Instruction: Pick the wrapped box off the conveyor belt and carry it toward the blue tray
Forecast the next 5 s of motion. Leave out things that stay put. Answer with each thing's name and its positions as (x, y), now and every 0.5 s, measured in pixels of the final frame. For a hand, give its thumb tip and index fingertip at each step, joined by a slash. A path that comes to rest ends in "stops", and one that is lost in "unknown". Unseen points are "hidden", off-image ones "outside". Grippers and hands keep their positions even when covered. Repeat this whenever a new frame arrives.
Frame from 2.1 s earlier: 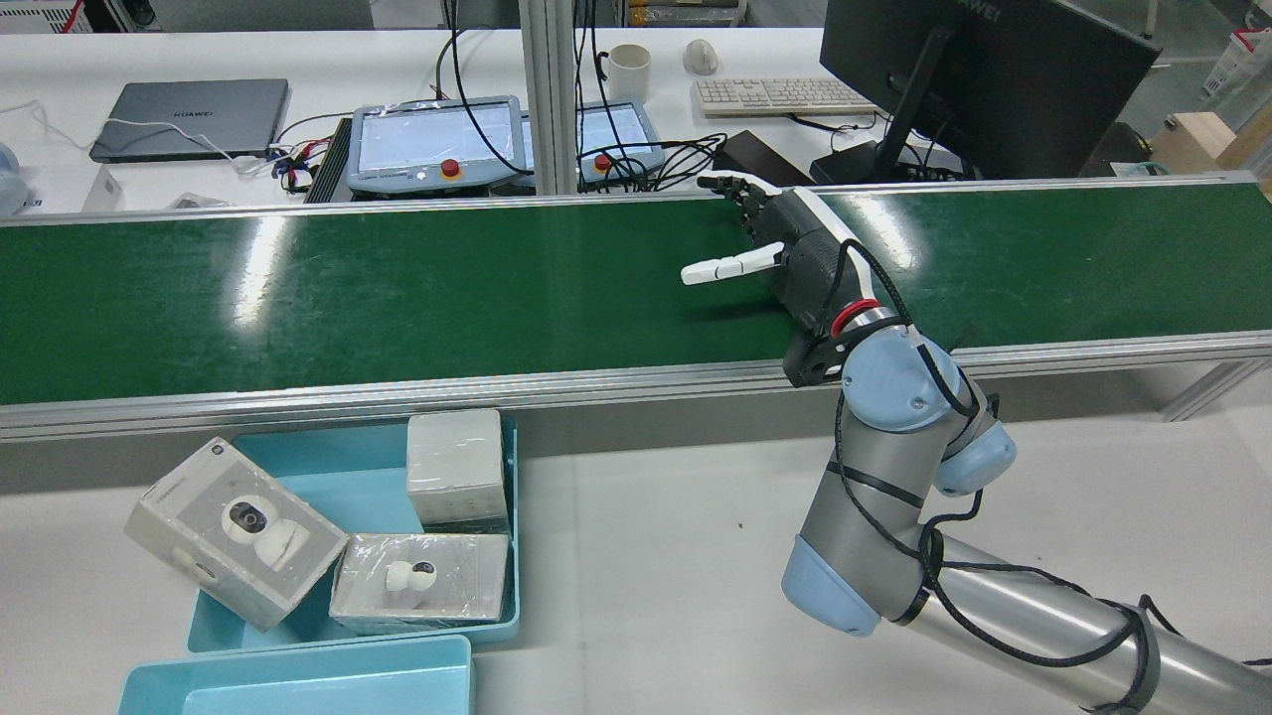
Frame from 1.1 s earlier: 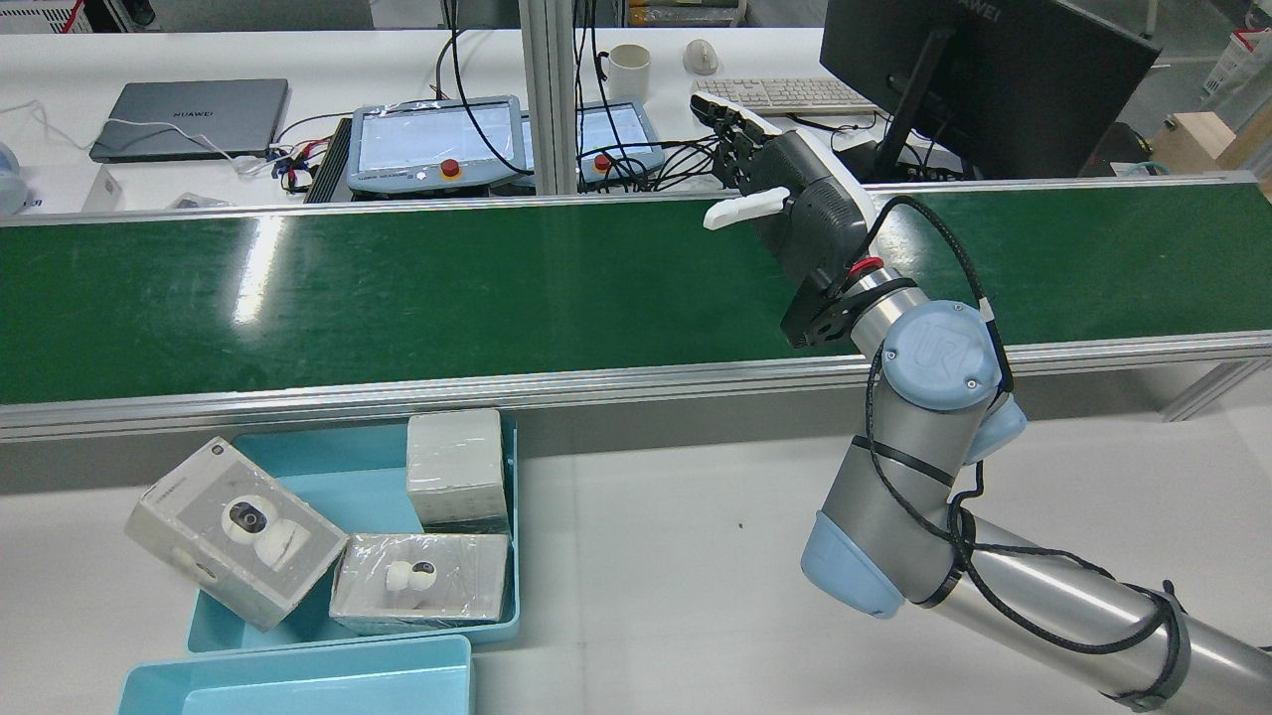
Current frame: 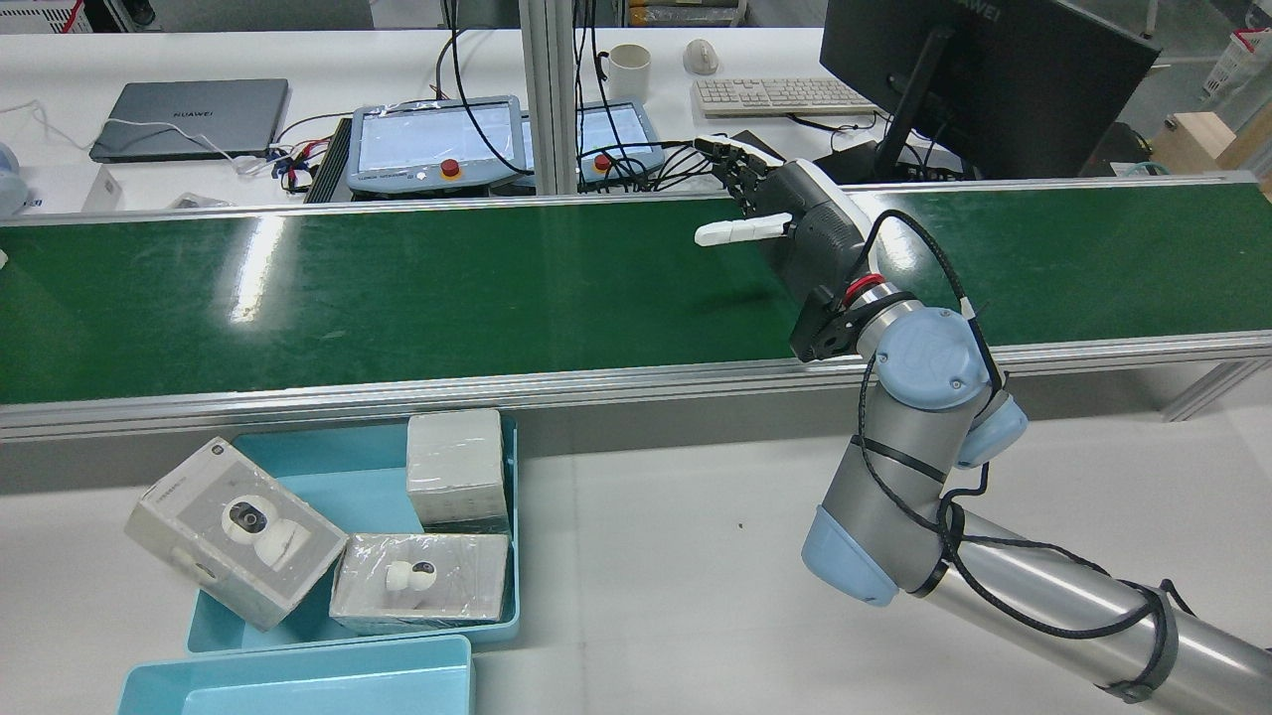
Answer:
plastic-wrapped white box: hidden (6, 250) (30, 239) (55, 228) (105, 224) (155, 221) (206, 219) (258, 218) (309, 216) (361, 214) (414, 212)
white box with camera picture: (236, 532) (236, 532) (236, 532) (236, 532) (236, 532) (236, 532) (244, 527) (256, 520) (274, 509) (313, 489) (352, 469)
plain-topped white box: (457, 469) (457, 469) (457, 469) (457, 469) (457, 469) (457, 469) (462, 470) (471, 471) (478, 473) stops
five-fingered robot hand: (698, 236)/(696, 141) (692, 240)/(688, 141) (680, 234)/(680, 136) (668, 228)/(672, 131) (676, 225)/(671, 127) (680, 227)/(674, 131) stops

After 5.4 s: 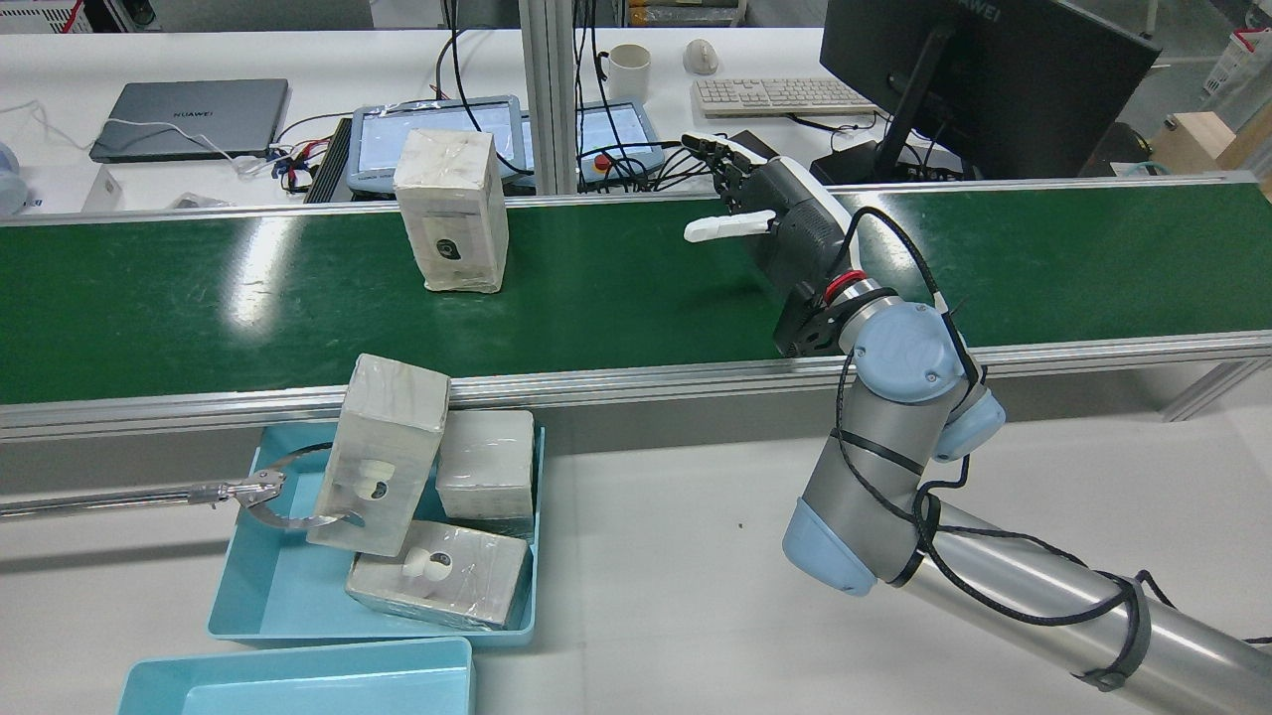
plastic-wrapped white box: (451, 210) (501, 208) (551, 206) (601, 204) (650, 203) (693, 203) (713, 204) (692, 165) (629, 177) (521, 260) (414, 344)
plain-topped white box: (485, 471) (485, 471) (485, 471) (435, 513) (316, 614) (241, 669) (231, 676) (260, 693) (293, 700) (327, 696) (360, 693)
five-fingered robot hand: (686, 234)/(682, 137) (692, 231)/(690, 137) (696, 231)/(696, 139) (695, 234)/(695, 141) (694, 234)/(694, 142) (692, 234)/(690, 146) (684, 233)/(680, 152) (666, 164)/(639, 93) (603, 159)/(569, 93) (485, 248)/(470, 180) (368, 337)/(370, 266)

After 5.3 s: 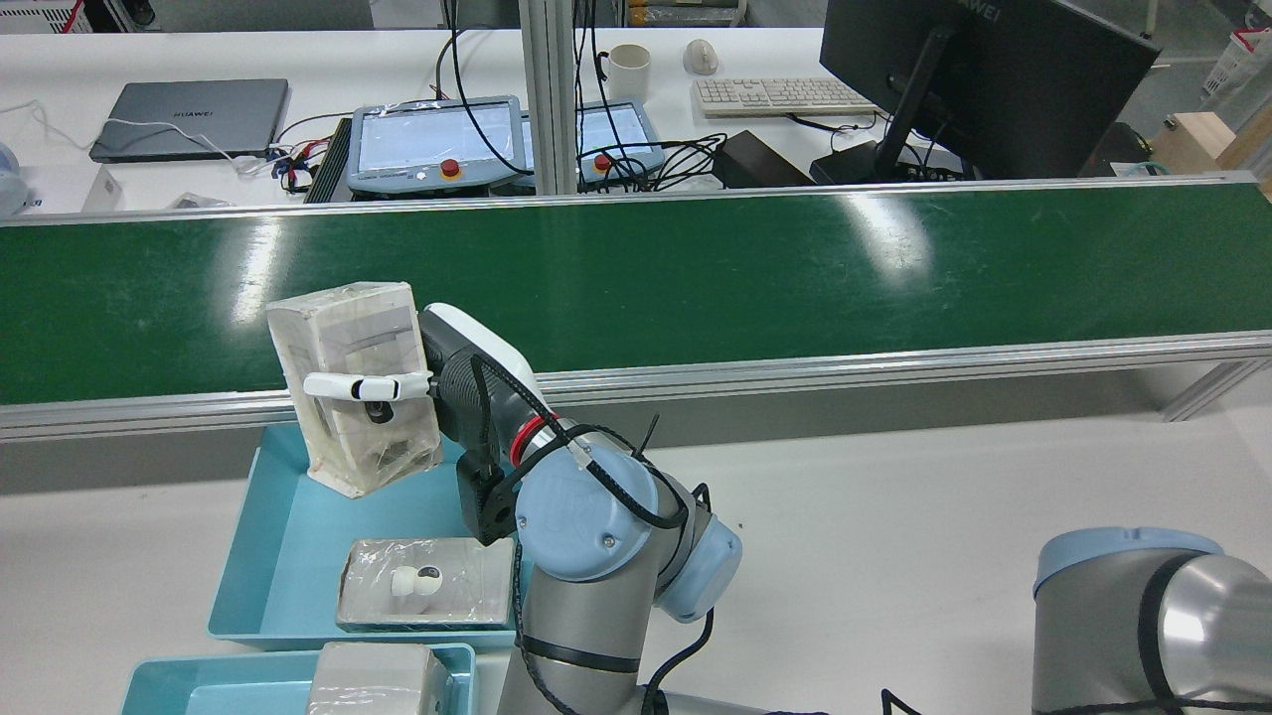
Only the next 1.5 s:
plastic-wrapped white box: (358, 387) (281, 411) (275, 473) (330, 540)
five-fingered robot hand: (306, 383)/(318, 312) (234, 445)/(247, 337) (185, 482)/(186, 351) (177, 485)/(159, 350)

